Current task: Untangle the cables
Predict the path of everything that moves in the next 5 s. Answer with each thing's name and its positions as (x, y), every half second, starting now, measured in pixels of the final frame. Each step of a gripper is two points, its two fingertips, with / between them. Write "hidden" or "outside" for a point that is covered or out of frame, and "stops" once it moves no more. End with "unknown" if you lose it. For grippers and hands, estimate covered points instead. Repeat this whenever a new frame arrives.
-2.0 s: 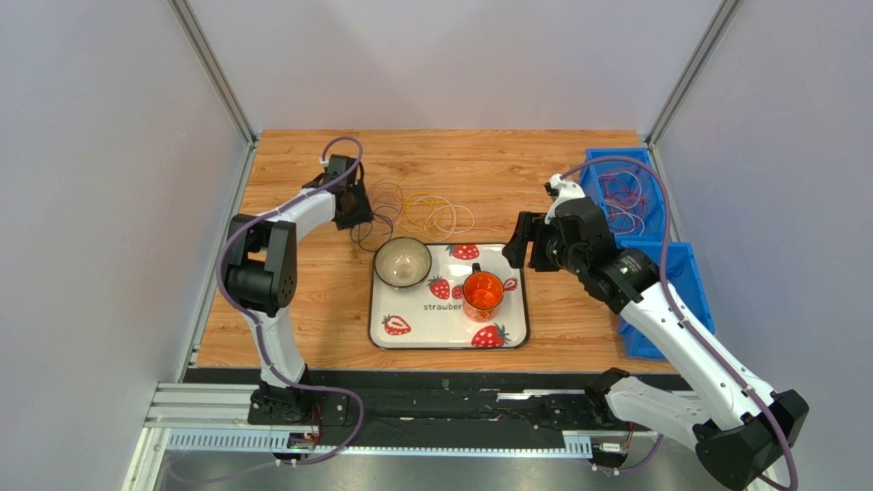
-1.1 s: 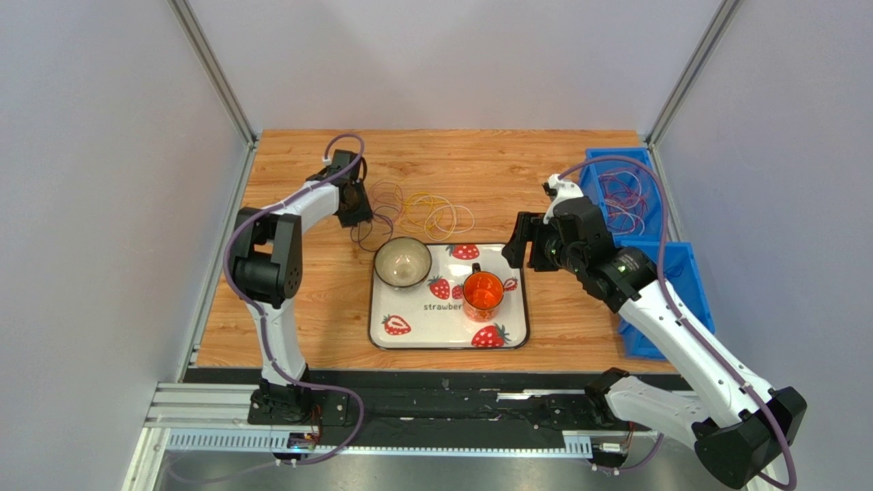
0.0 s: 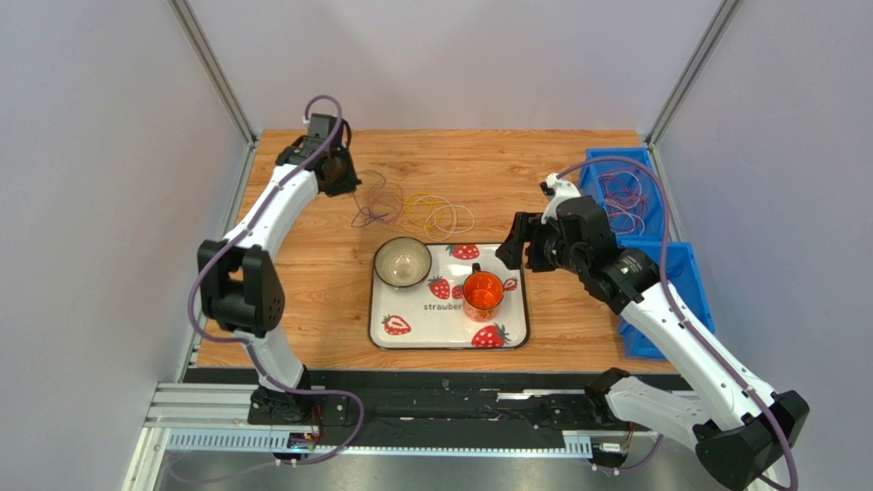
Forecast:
dark blue cable: (368, 200) (374, 182) (397, 201) (403, 204) (404, 205) (405, 206) (446, 210) (549, 213) (620, 197) (674, 189) (665, 198)
robot's left gripper: (353, 190)/(353, 190) (357, 163)/(357, 163) (381, 183)/(381, 183) (389, 191)/(389, 191) (391, 194)/(391, 194) (379, 190)/(379, 190) (367, 188)/(367, 188) (365, 192)/(387, 189) (338, 252)/(363, 253) (329, 267)/(355, 269) (326, 266)/(353, 268)
robot's right gripper: (497, 254)/(524, 252) (451, 237)/(471, 231) (417, 218)/(435, 214) (394, 241)/(410, 229) (393, 232)/(395, 230) (422, 217)/(422, 217) (510, 221)/(510, 221) (573, 174)/(573, 174) (668, 160)/(668, 160) (674, 153)/(674, 153) (688, 168)/(688, 168)

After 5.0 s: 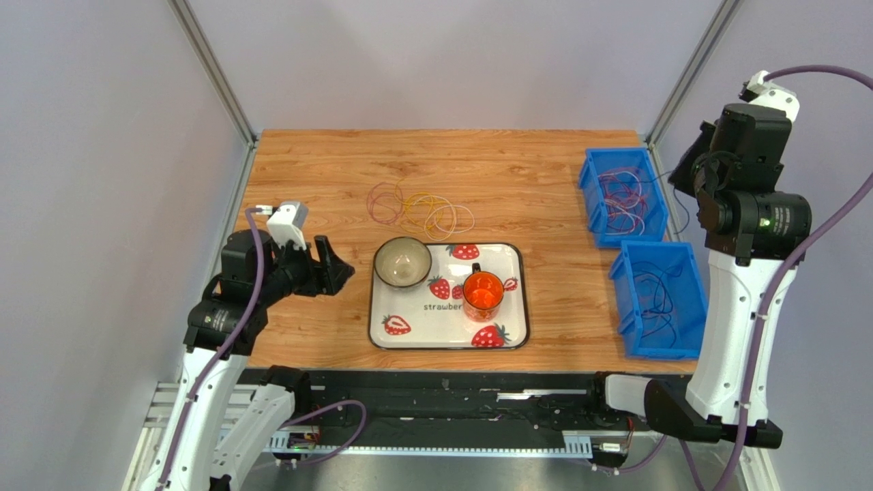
dark blue cable: (664, 198) (670, 203) (686, 213) (648, 288) (658, 269) (655, 288) stops
robot's right gripper: (691, 168)/(691, 168) (701, 175)/(701, 175) (718, 173)/(718, 173) (683, 240)/(683, 240) (708, 215)/(708, 215) (701, 245)/(701, 245) (658, 265)/(658, 265) (669, 265)/(669, 265) (658, 262)/(662, 266) (658, 215)/(676, 232) (572, 197)/(597, 209)

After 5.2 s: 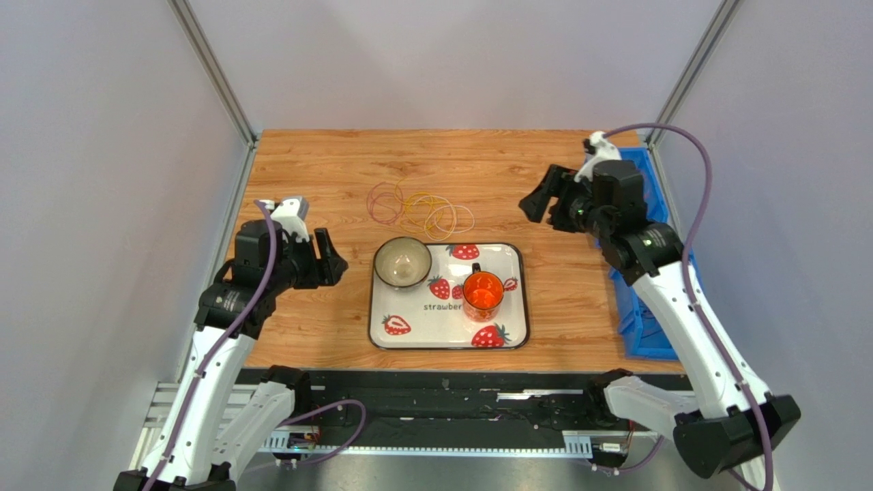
robot's left gripper: (321, 265)/(346, 264) (319, 265)/(345, 263) (320, 265)/(346, 263) (341, 246)/(364, 240) (353, 212)/(373, 206) (360, 210)/(376, 205) (364, 217)/(377, 213) (366, 212)/(366, 212) (360, 197)/(360, 197) (348, 137)/(348, 137) (340, 185)/(365, 179)
robot's right gripper: (522, 204)/(549, 210) (486, 195)/(512, 198) (466, 185)/(485, 185) (485, 212)/(506, 211) (508, 226)/(530, 225) (510, 234)/(532, 232) (509, 236)/(530, 234) (509, 238)/(530, 236) (507, 239)/(527, 237) (485, 232)/(503, 231) (484, 235)/(501, 234)

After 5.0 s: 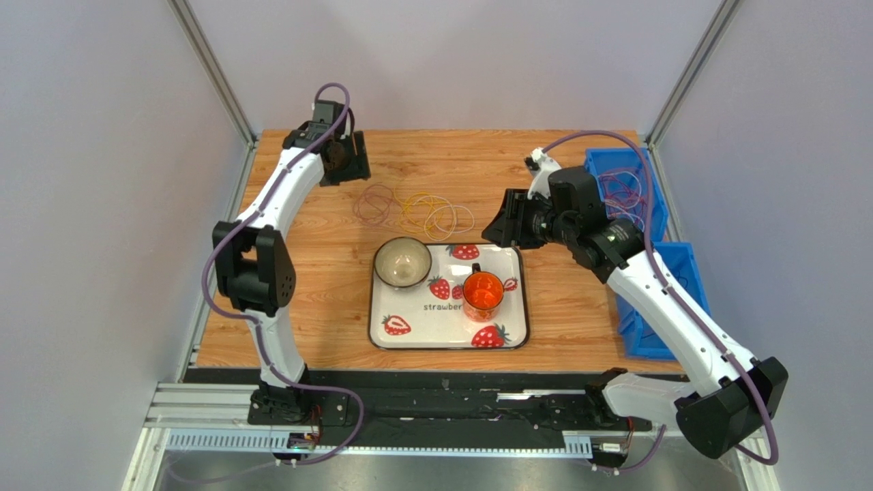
robot's left gripper: (339, 182)/(365, 176) (350, 203)/(371, 195) (351, 225)/(366, 214) (354, 218)/(366, 208) (355, 219)/(368, 211) (357, 219)/(364, 215) (360, 218)/(360, 218) (339, 207)/(339, 207) (337, 165)/(337, 165) (351, 165)/(351, 165) (357, 178)/(357, 178)
robot's right gripper: (483, 235)/(501, 234) (487, 241)/(504, 240) (488, 241)/(506, 240) (490, 242)/(507, 241) (496, 244)/(514, 242) (505, 241)/(524, 238) (512, 241)/(530, 238) (505, 247)/(522, 245) (478, 237)/(493, 239) (439, 208)/(455, 221) (402, 187)/(414, 203)

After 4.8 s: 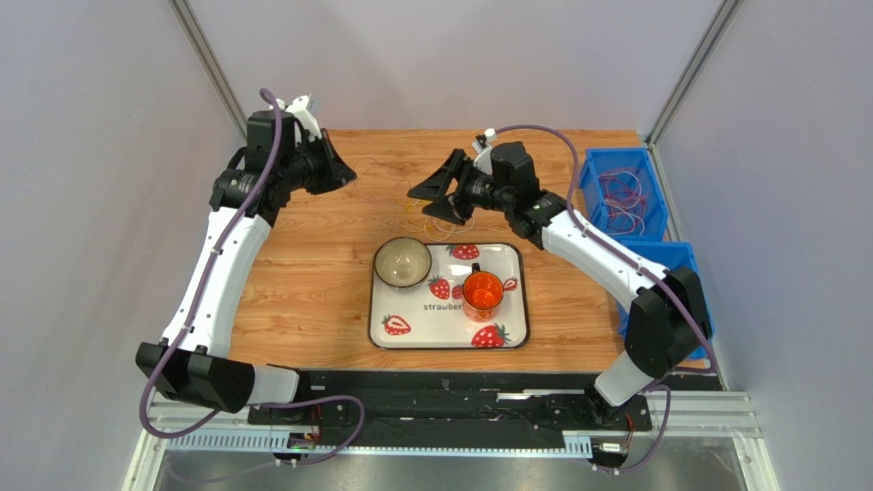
red cable: (383, 195) (386, 198) (387, 200) (396, 199) (409, 184) (442, 161) (507, 129) (552, 125) (580, 121) (602, 121) (615, 130)
robot's left gripper: (355, 174)/(355, 174) (360, 178)/(360, 178) (363, 181)/(363, 181) (343, 191)/(368, 184) (317, 226)/(345, 221) (302, 237)/(330, 233) stops
robot's right gripper: (410, 193)/(423, 208) (391, 182)/(403, 197) (394, 193)/(395, 194) (390, 170)/(390, 170) (401, 155)/(401, 155) (450, 146)/(450, 146) (525, 121)/(525, 121) (568, 118)/(568, 118) (600, 114)/(600, 114) (621, 110)/(621, 110) (643, 114)/(643, 114)

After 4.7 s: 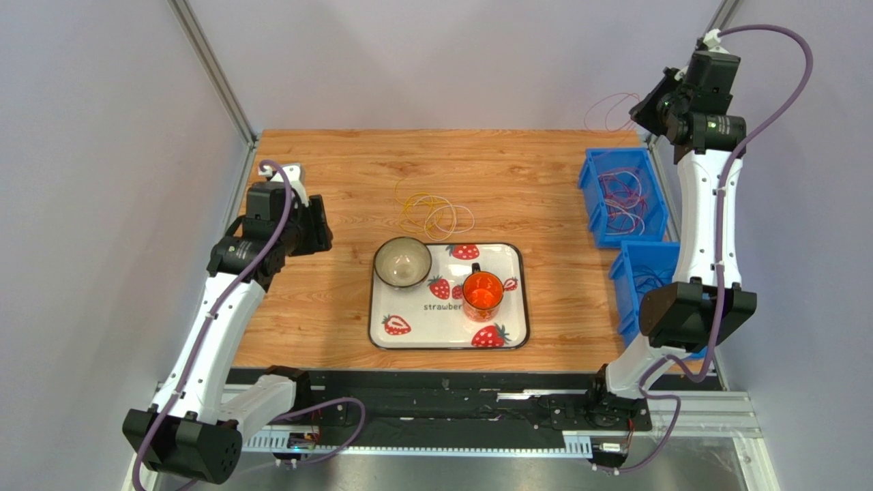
red cable: (611, 121) (618, 145) (620, 189) (622, 200) stops
robot's left gripper: (306, 238)/(330, 235) (305, 238)/(329, 234) (306, 238)/(329, 235) (306, 238)/(329, 235) (307, 238)/(330, 235) (309, 238)/(333, 236) (343, 230)/(365, 229) (408, 201)/(426, 202) (432, 195)/(446, 196) (423, 206)/(434, 207) (421, 209)/(431, 209)
robot's right gripper: (635, 112)/(635, 112) (637, 130)/(637, 130) (640, 163)/(641, 163) (632, 154)/(653, 169) (583, 129)/(609, 141) (515, 221)/(541, 225) (507, 259)/(532, 262) (510, 266)/(536, 268) (507, 284)/(532, 285) (501, 284)/(525, 286) (497, 291)/(519, 293)

